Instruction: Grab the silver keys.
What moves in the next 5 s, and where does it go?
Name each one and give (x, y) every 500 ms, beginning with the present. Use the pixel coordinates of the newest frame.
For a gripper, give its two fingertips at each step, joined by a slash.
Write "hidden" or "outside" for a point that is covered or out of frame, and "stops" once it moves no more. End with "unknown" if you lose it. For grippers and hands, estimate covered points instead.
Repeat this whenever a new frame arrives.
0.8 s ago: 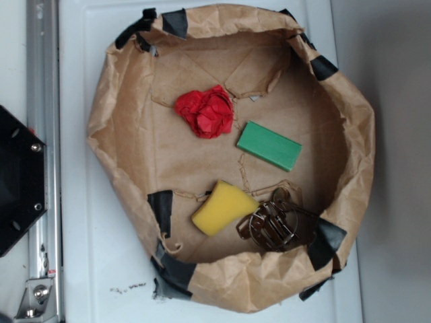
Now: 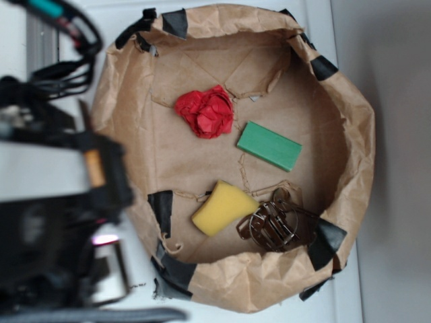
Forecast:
black robot gripper: (84, 124)/(91, 232) (185, 116)/(190, 205) (253, 108)/(256, 185) (253, 108)/(256, 185) (236, 98)/(228, 168) (235, 131)/(229, 196) (238, 157)/(232, 215) (248, 170)/(235, 224) (259, 183)/(238, 232) (268, 192)/(245, 236) (276, 197)/(255, 238)

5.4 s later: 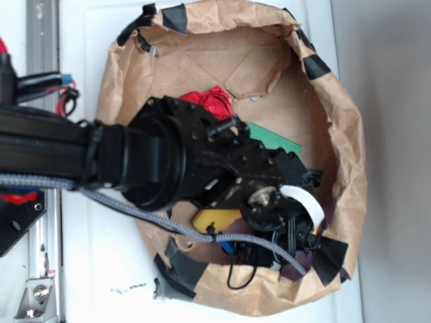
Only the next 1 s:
black robot gripper: (283, 202)/(263, 239) (276, 212)/(268, 227) (262, 186)/(257, 196)

